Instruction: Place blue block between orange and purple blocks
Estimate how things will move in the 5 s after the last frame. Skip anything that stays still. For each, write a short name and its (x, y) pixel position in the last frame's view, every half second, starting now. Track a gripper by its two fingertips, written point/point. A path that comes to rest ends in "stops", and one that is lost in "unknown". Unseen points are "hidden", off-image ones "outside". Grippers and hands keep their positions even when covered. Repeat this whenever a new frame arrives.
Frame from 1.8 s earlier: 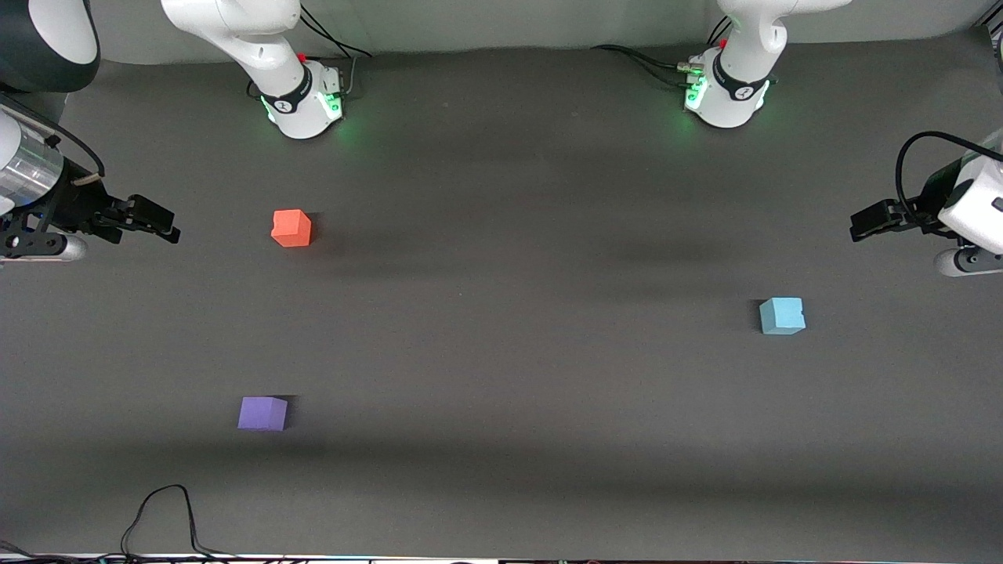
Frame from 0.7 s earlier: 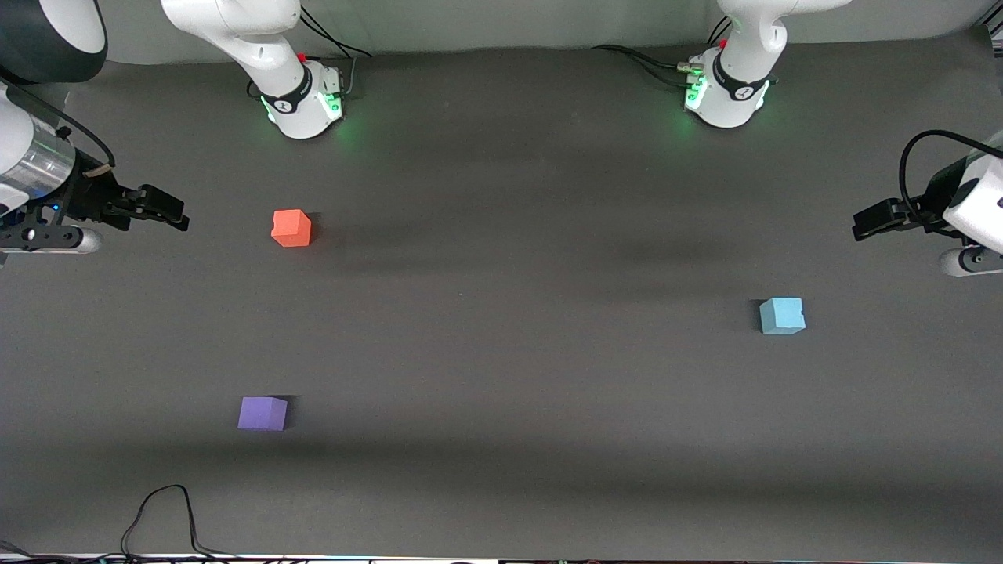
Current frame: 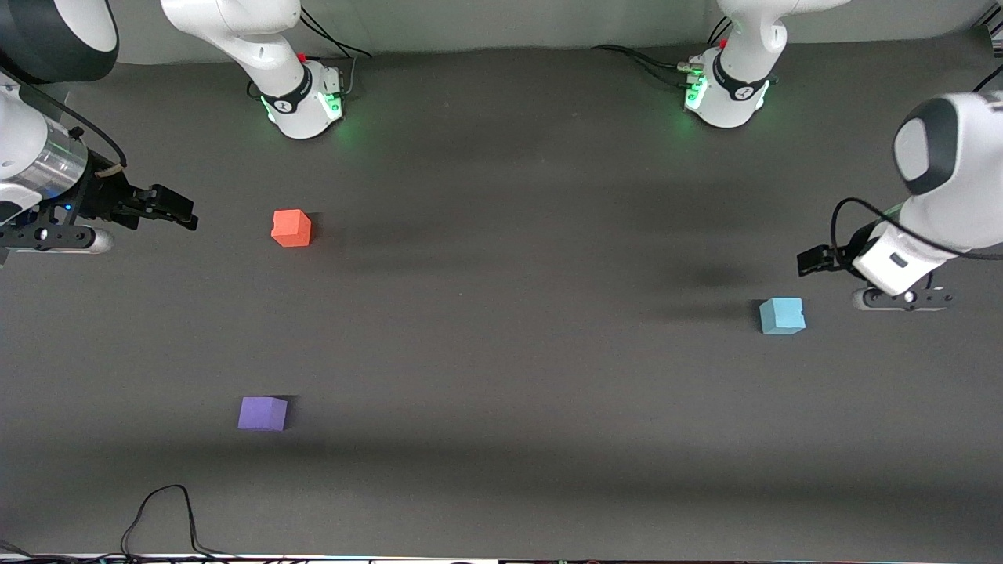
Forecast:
light blue block: (782, 316) (782, 316) (782, 316) (782, 316) (782, 316) (793, 311) (856, 259) (807, 227) (676, 211) hidden (530, 287)
robot's left gripper: (803, 271)/(854, 271) (785, 303)/(830, 305) (773, 308)/(816, 310) (767, 313)/(809, 318) (764, 318)/(791, 321) (777, 316)/(802, 319) (841, 257)/(874, 259) (820, 233)/(855, 232) (647, 204)/(683, 204) (554, 236)/(587, 236) (513, 277)/(540, 275)

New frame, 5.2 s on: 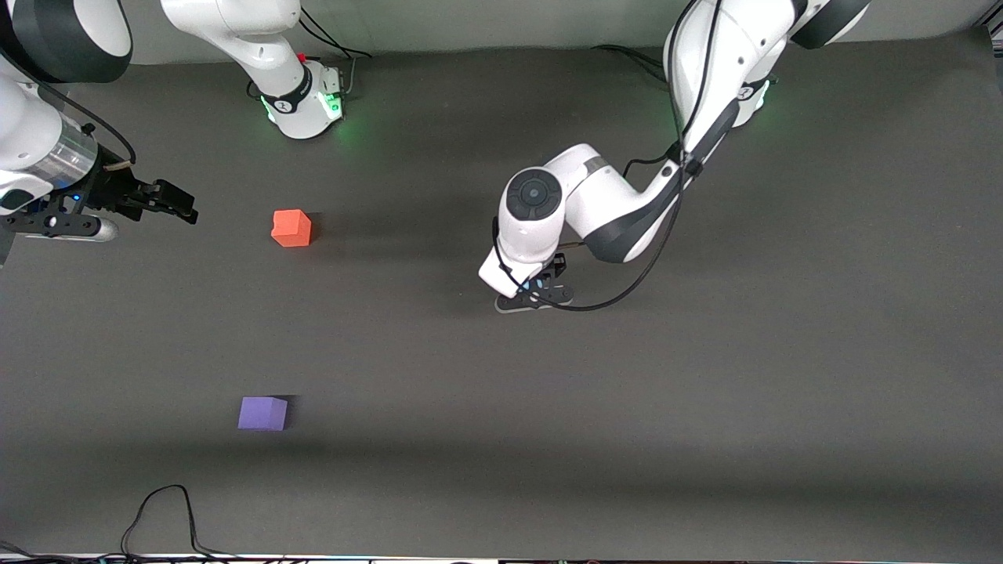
light blue block: (530, 287) (522, 290) (520, 295) (520, 295) (520, 295) (520, 295) (520, 297) (518, 301) (516, 305) (459, 312) (339, 322)
robot's left gripper: (509, 284)/(536, 281) (505, 290)/(530, 287) (503, 296)/(533, 291) (500, 291)/(545, 283) (597, 287)/(653, 277) (760, 287)/(824, 281) (813, 247)/(873, 241) (820, 241)/(877, 233) (830, 231)/(892, 225) (838, 216)/(902, 212) (837, 220)/(901, 217)
robot's right gripper: (143, 216)/(194, 219) (138, 217)/(188, 220) (150, 221)/(201, 223) (171, 226)/(223, 227) (270, 233)/(324, 227) (412, 271)/(462, 263) (482, 283)/(525, 273) (497, 292)/(537, 281) (506, 296)/(529, 291) (478, 308)/(504, 309) (329, 331)/(357, 337)

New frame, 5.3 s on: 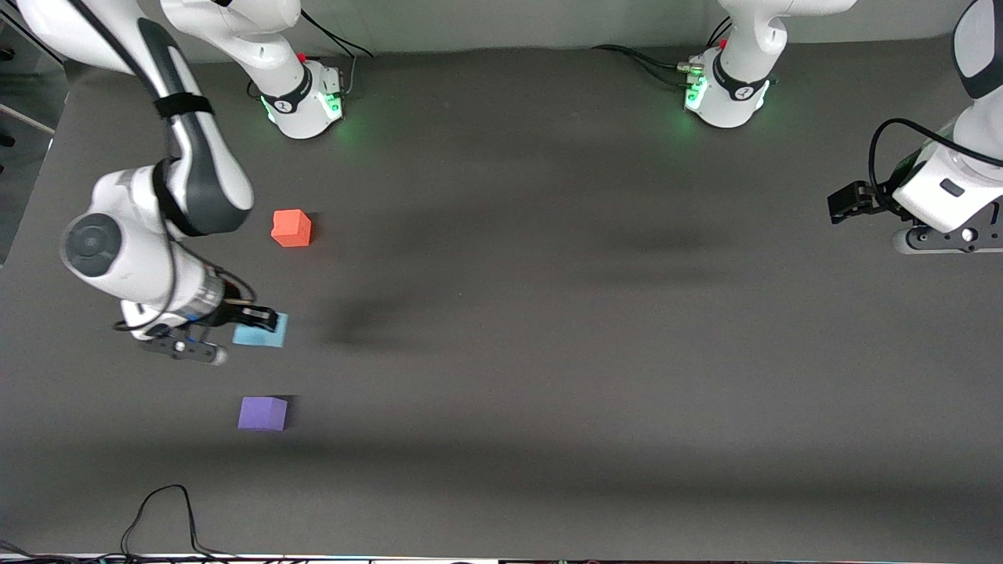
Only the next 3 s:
light blue block: (260, 329) (268, 318) (274, 313) stops
robot's right gripper: (248, 321)/(272, 326) (255, 305)/(276, 309) (267, 308)/(288, 312) (256, 309)/(289, 314) (215, 310)/(255, 317) (141, 267)/(189, 274) (118, 237)/(169, 244)

